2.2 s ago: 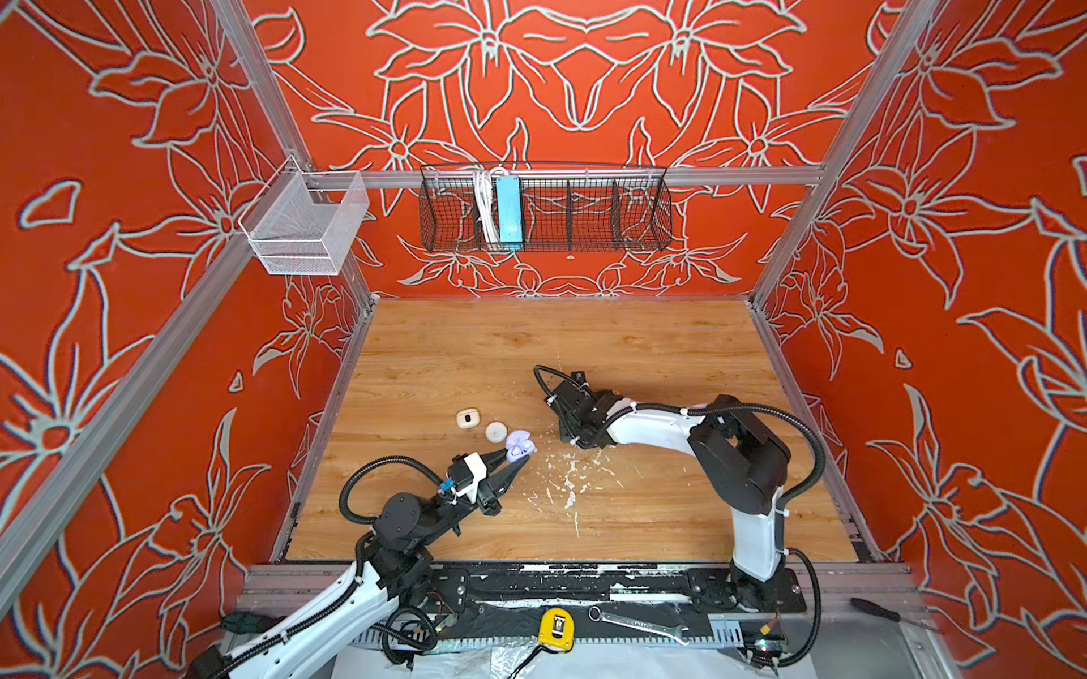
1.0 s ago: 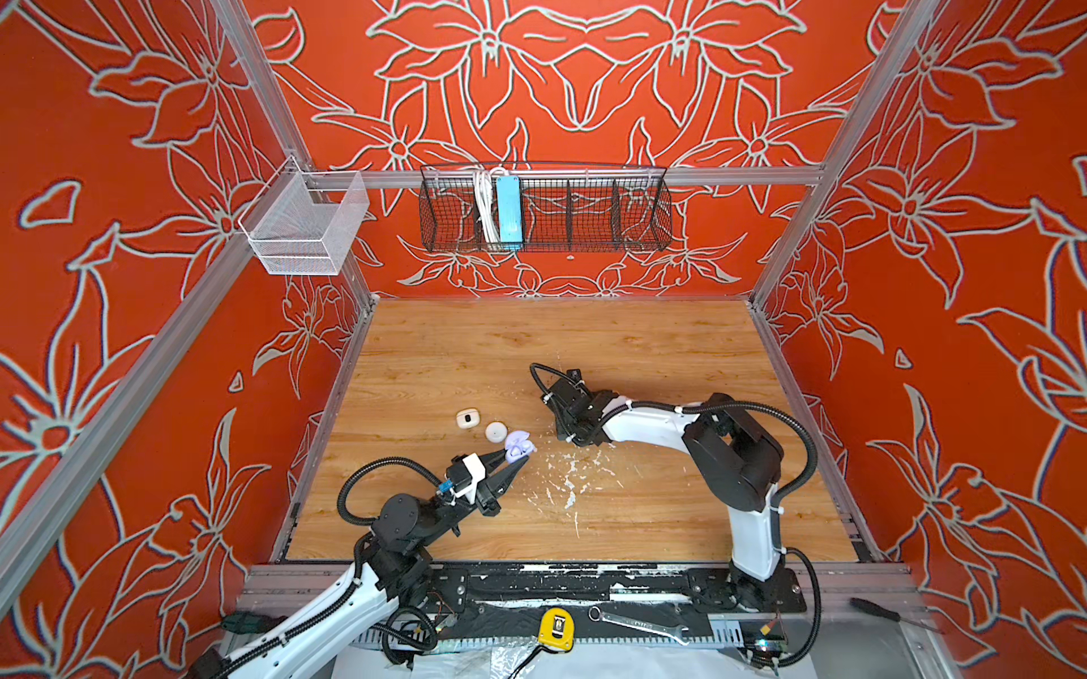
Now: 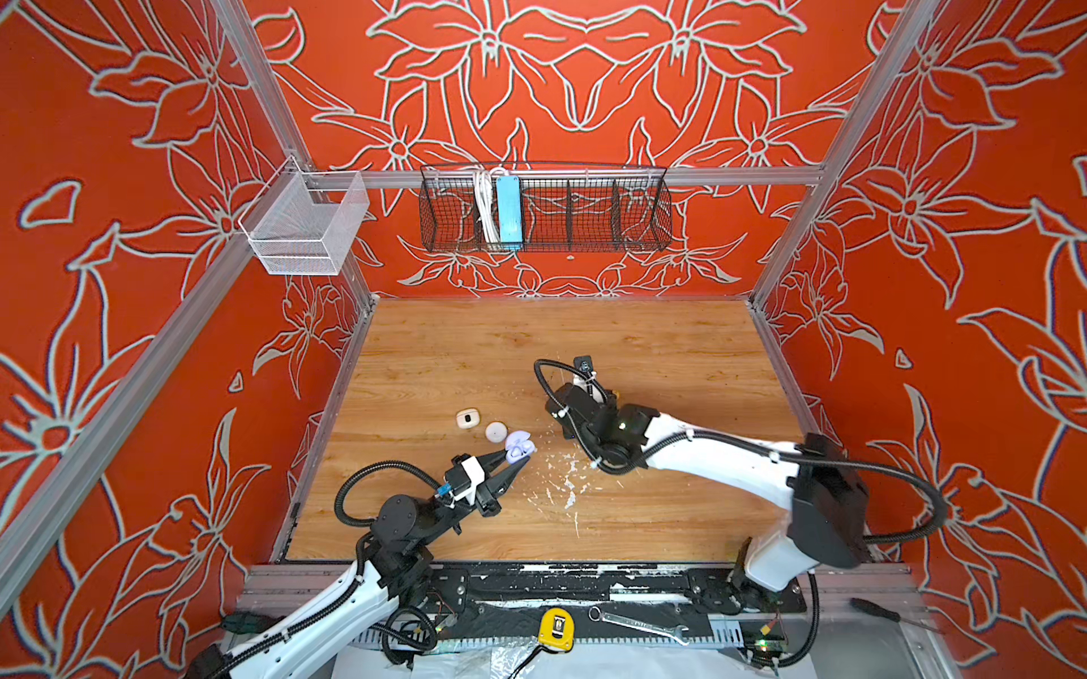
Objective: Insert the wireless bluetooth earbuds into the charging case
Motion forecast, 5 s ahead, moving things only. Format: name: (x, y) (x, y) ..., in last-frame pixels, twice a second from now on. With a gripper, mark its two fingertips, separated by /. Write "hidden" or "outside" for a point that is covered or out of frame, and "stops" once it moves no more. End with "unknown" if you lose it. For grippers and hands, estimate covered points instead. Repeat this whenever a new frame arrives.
lilac charging case: (520, 445) (506, 439) (504, 439) (503, 442) (502, 443) (493, 435) (469, 416) (446, 420) (424, 425) (417, 426) (415, 425)
small lilac earbud: hidden (540, 424) (524, 424) (513, 428) (508, 437) (498, 436) (472, 418) hidden hidden hidden hidden
left gripper: (510, 448)/(528, 457) (496, 444)/(516, 450) (494, 444)/(514, 451) (493, 447)/(513, 454) (492, 450)/(512, 456) (483, 443)/(504, 446) (460, 424)/(481, 423) (439, 429)/(459, 423) (418, 433)/(437, 424) stops
right gripper: (550, 406)/(555, 411) (541, 423)/(546, 423) (522, 429)/(529, 424) (511, 433)/(518, 425) (510, 441)/(517, 433) (534, 431)/(542, 425) (586, 397)/(596, 394) (538, 432)/(551, 433) (490, 466)/(506, 473) (479, 477)/(496, 488) (481, 481)/(500, 495)

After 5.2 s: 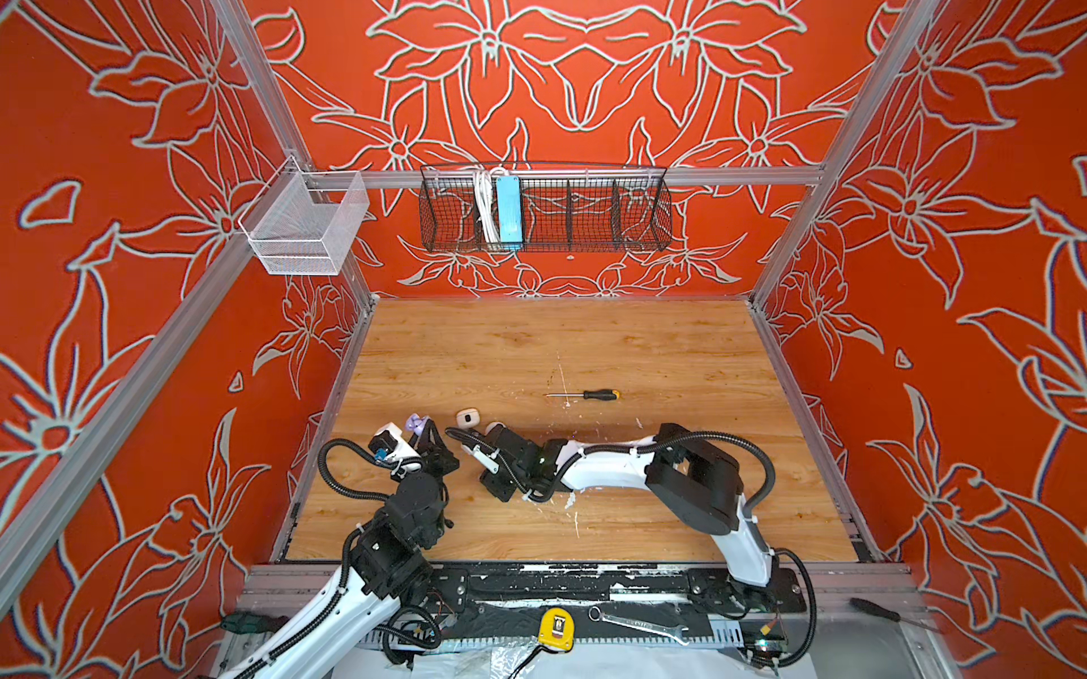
lilac charging case: (414, 424) (414, 424) (414, 424) (414, 424) (415, 424) (455, 419) (494, 423) (503, 432) (503, 439) stops
small lilac earbud: hidden hidden hidden hidden hidden (486, 418) (499, 425) (507, 434) (506, 442) stops
left gripper: (409, 433)/(430, 421) (409, 433)/(430, 421) (409, 433)/(430, 421) (409, 433)/(430, 421) (410, 432)/(430, 420) (447, 427)/(467, 421) (484, 430)/(505, 432) (493, 438)/(513, 442) (493, 444)/(513, 449) stops
right gripper: (482, 482)/(501, 497) (479, 484)/(496, 501) (475, 487)/(491, 503) (475, 490)/(489, 506) (476, 491)/(489, 506) (506, 453)/(515, 455) (523, 425)/(531, 419) (518, 425)/(527, 418) (513, 426)/(522, 419) (510, 427)/(519, 420) (506, 430)/(514, 424)

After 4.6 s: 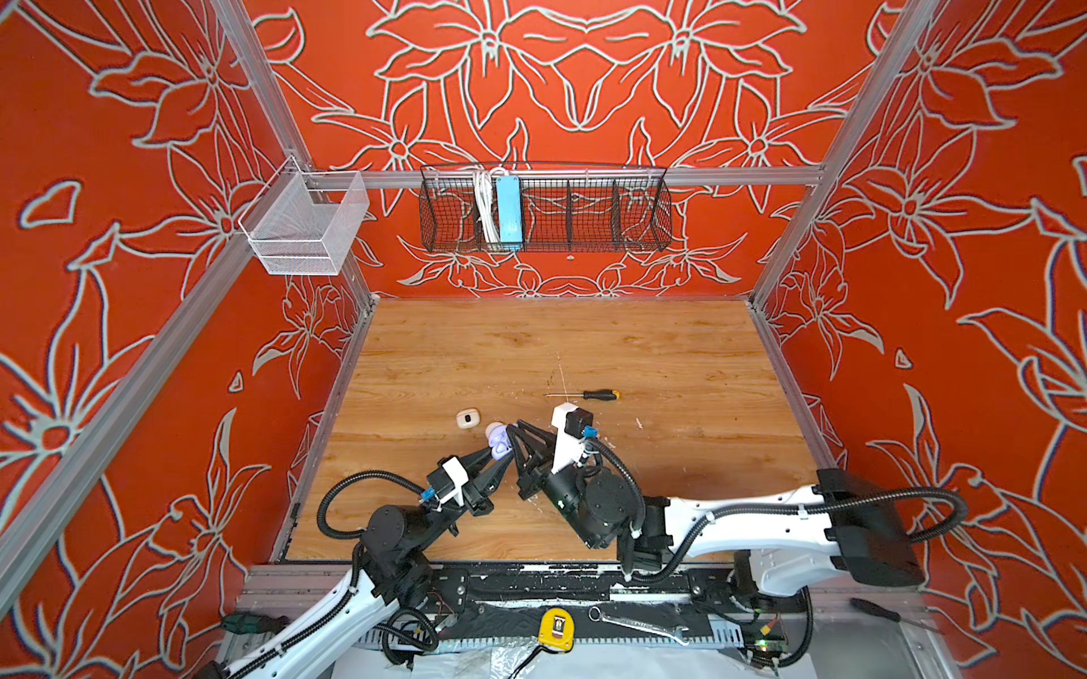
lilac charging case: (499, 440) (498, 440) (498, 440) (496, 438) (521, 441) (562, 477) (569, 486) (568, 485) (568, 482) (568, 485) (572, 466)
small lilac earbud: (503, 443) (501, 443) (501, 443) (500, 442) (524, 444) (562, 481) (567, 492) (567, 490) (567, 487) (567, 490) hidden
small lilac earbud: hidden (504, 431) (503, 436) (494, 442) (518, 446) (557, 479) (564, 488) (563, 487) (563, 484) (563, 487) hidden
left gripper: (489, 446)/(510, 452) (489, 446)/(508, 453) (488, 446)/(506, 453) (486, 445)/(505, 450) (509, 445)/(528, 453) (551, 473)/(558, 489) (559, 481)/(562, 498) (558, 480)/(562, 497) (558, 478)/(562, 495) (558, 480)/(562, 497) (562, 461)/(569, 477)
right gripper: (508, 428)/(516, 421) (505, 431)/(513, 425) (503, 436)/(513, 429) (506, 445)/(525, 434) (538, 430)/(560, 420) (591, 404)/(611, 396) (568, 445)/(584, 436) (568, 448)/(582, 440) (572, 444)/(585, 436) (569, 448)/(581, 440) (578, 452)/(588, 443)

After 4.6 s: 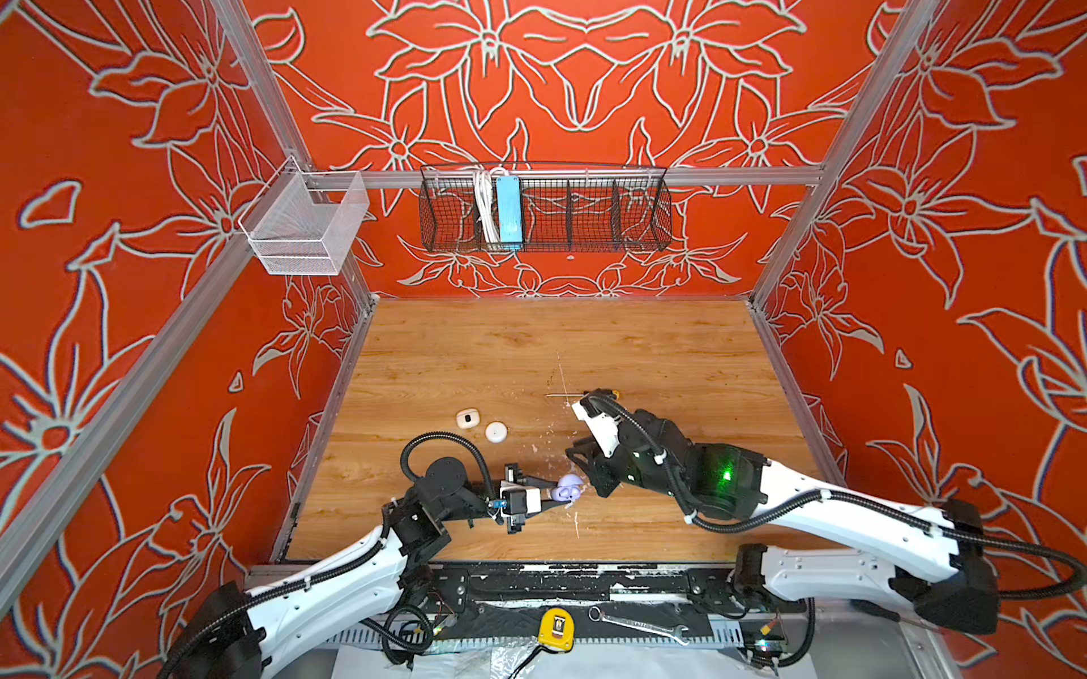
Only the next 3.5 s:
lilac charging case: (569, 487) (572, 463) (571, 450) (562, 456) stops
left gripper: (559, 482)/(562, 499) (563, 458)/(570, 474) (562, 439)/(570, 456) (552, 428)/(559, 449) (533, 417)/(540, 441) (483, 406)/(489, 431) (454, 400)/(459, 424) (455, 401)/(460, 424)
right gripper: (566, 452)/(577, 443) (579, 453)/(590, 443) (609, 448)/(618, 436) (661, 435)/(669, 417) (701, 424)/(708, 402) (692, 420)/(699, 398) stops

